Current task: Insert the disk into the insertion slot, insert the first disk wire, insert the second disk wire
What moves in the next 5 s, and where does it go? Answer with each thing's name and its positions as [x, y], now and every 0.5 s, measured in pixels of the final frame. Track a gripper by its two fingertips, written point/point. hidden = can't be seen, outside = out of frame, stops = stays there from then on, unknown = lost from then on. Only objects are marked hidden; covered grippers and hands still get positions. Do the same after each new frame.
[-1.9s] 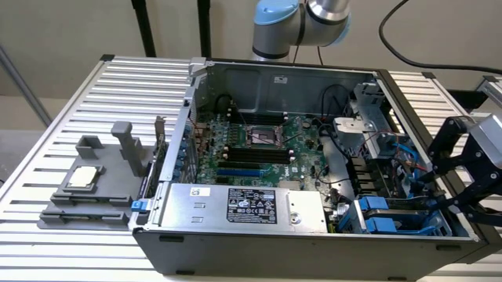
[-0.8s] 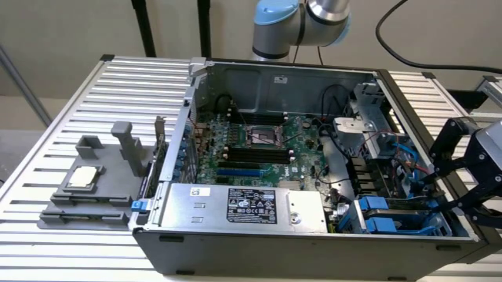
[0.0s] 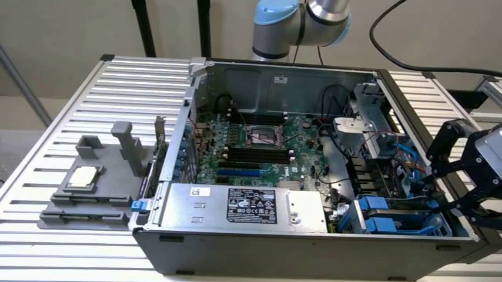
gripper: [420, 185]/[435, 208] [420, 185]/[434, 206] [421, 186]/[431, 203] [422, 189]/[428, 199] [421, 189]/[428, 199] [423, 191]/[426, 196] [418, 191]/[421, 196] [412, 191]/[415, 196] stops

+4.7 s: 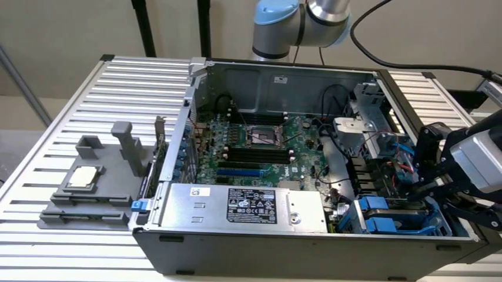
gripper: [408, 192]/[411, 196] [408, 192]/[410, 196] [401, 191]/[403, 196] [393, 190]/[395, 194] [390, 185]/[393, 190] [392, 186]/[394, 190] [394, 186]/[396, 190] [396, 186]/[398, 190] [398, 187]/[400, 191] [400, 190]/[402, 194] [404, 195]/[405, 199]

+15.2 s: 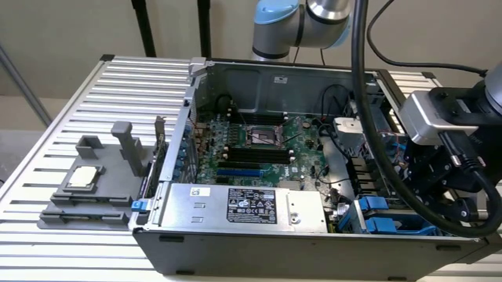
gripper: [402, 191]/[406, 201] [401, 191]/[405, 201] [401, 191]/[405, 201] [407, 185]/[411, 195] [415, 176]/[420, 186] [414, 175]/[418, 185] [410, 169]/[415, 181] [408, 166]/[417, 186] [407, 169]/[416, 189] stops

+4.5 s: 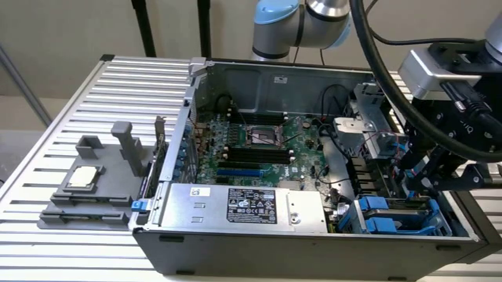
gripper: [404, 167]/[413, 186] [405, 170]/[414, 188] [405, 171]/[415, 190] [404, 171]/[413, 189] [404, 173]/[411, 185] [405, 175]/[411, 185] [407, 179]/[409, 183] [407, 185]/[410, 189] [405, 189]/[407, 193] [403, 190]/[405, 195] [401, 192]/[403, 196]

